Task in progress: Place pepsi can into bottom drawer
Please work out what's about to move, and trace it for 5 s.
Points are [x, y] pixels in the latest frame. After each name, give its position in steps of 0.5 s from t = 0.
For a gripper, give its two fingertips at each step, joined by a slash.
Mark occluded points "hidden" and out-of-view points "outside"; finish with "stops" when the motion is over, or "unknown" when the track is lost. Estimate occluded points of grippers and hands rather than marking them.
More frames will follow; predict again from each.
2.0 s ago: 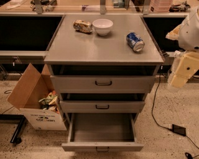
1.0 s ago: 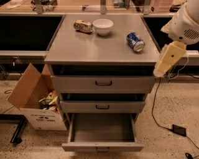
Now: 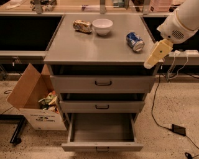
blue pepsi can: [135, 42] [135, 42] [135, 42] [135, 42] [135, 41] [133, 40] [131, 39] [126, 37] [124, 38] [125, 43] [128, 54]
robot gripper: [147, 67]/[149, 58] [139, 54]/[143, 46] [132, 49]/[137, 40] [129, 48]/[134, 38] [128, 47]/[135, 37] [128, 47]/[135, 36] [128, 46]/[133, 35] [125, 45]/[131, 32] [124, 46]/[130, 32] [126, 52]/[130, 37] [131, 63]/[132, 47]

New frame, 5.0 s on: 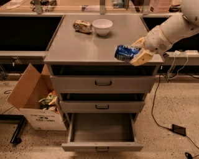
blue pepsi can: [128, 54] [127, 70] [127, 84] [128, 98] [129, 111] [126, 120] [126, 121] [123, 124] [120, 125] [117, 127] [114, 129]
robot gripper: [131, 63]/[132, 47] [130, 79]/[130, 62] [130, 93]/[130, 77] [130, 106]/[131, 91] [130, 120]/[131, 105] [127, 128]/[129, 115] [126, 129]/[128, 115] [124, 132]/[126, 119] [119, 133]/[123, 121] [116, 134]/[120, 124] [113, 136]/[118, 127]

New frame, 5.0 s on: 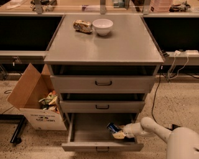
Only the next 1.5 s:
blue pepsi can: [114, 129] [111, 129] [109, 129] [108, 129]
robot gripper: [113, 136]/[118, 127] [111, 135]/[116, 127] [108, 135]/[113, 126] [107, 136]/[112, 126]

